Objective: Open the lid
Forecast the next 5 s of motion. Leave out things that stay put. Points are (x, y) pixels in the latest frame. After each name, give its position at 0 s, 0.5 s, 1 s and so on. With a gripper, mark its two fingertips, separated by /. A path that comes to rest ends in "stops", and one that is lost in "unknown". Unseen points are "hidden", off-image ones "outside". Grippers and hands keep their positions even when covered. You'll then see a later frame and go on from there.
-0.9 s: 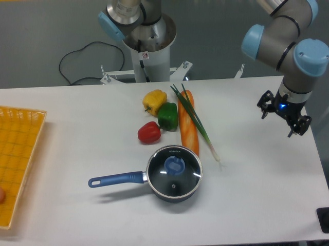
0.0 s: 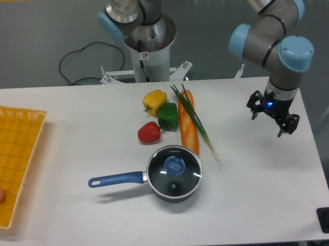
gripper: (280, 134)/(255, 118) (260, 134)/(237, 118) (219, 138)/(194, 125) (199, 143)/(173, 133) (197, 149)/(170, 138) (190, 158)/(164, 148) (191, 164)/(163, 155) (189, 170)/(161, 162) (188, 172)/(161, 163) (187, 171)/(162, 163) (184, 171)/(165, 165)

